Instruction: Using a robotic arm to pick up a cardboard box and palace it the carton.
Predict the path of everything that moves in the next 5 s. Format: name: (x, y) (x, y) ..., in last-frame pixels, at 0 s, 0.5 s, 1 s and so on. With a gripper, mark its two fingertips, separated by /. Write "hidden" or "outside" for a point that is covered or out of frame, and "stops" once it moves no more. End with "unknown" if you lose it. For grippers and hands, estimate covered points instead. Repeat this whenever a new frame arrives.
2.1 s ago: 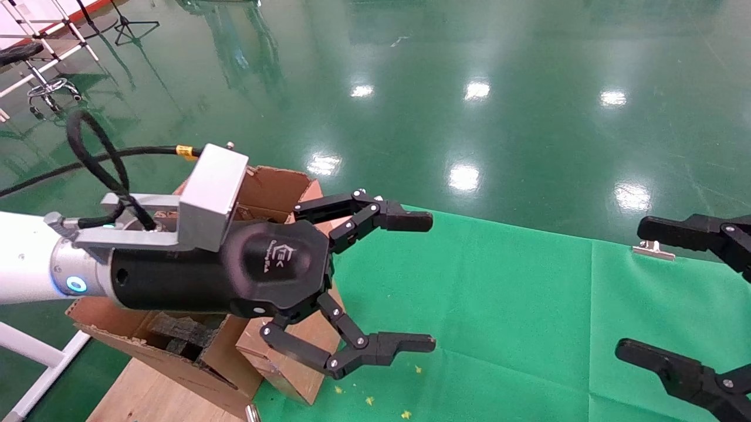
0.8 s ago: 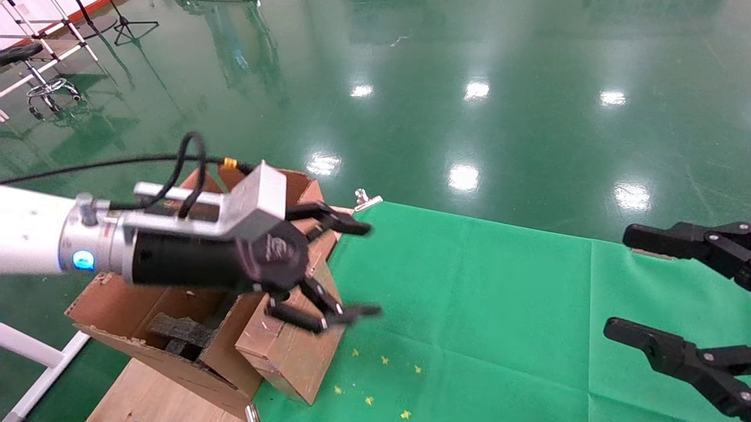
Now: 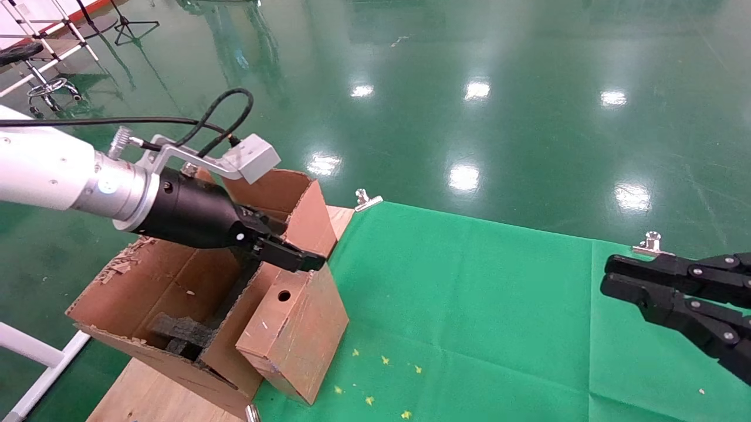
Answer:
small brown cardboard box: (293, 325) (292, 324) (293, 325) (293, 325) (294, 325) (296, 317) (288, 283) (243, 273) (199, 263) (164, 257) (170, 267)
robot's left gripper: (325, 263)/(301, 231) (316, 286)/(284, 263) (329, 294)/(297, 270) (326, 304)/(295, 277) (326, 303)/(297, 278) (324, 295)/(303, 277) (306, 194)/(294, 184) (201, 126)/(189, 117) (168, 198)/(157, 191) (167, 224)/(156, 218) (176, 237)/(166, 232)
robot's right gripper: (723, 323)/(728, 295) (723, 312)/(724, 305) (723, 311)/(724, 305) (723, 311)/(724, 305) (723, 315)/(725, 301) (728, 341)/(737, 283) (744, 370)/outside outside stops

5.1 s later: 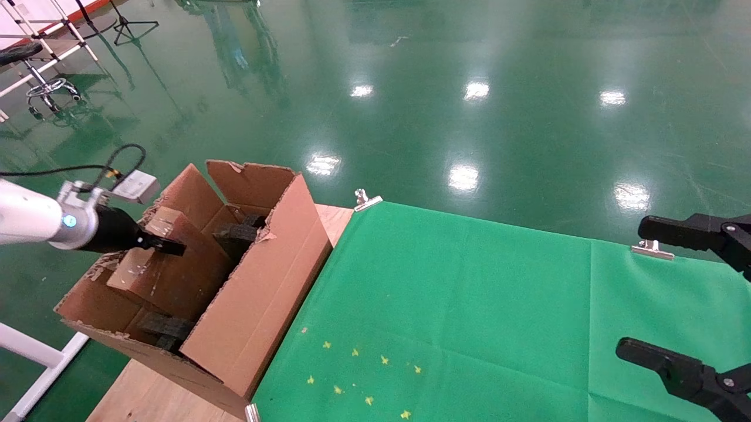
small brown cardboard box: (171, 270) (178, 285) (193, 290) (208, 295) (223, 300) (223, 300) (223, 300) (223, 300) (223, 300) hidden hidden
robot's left gripper: (179, 241)/(169, 236) (194, 259)/(185, 254) (197, 261)/(188, 257) (199, 262)/(182, 254) (222, 207)/(196, 191) (246, 176)/(219, 152) (283, 182)/(258, 155) (337, 197)/(317, 163) (385, 227)/(370, 178) (420, 291)/(414, 210) (428, 349)/(431, 239)

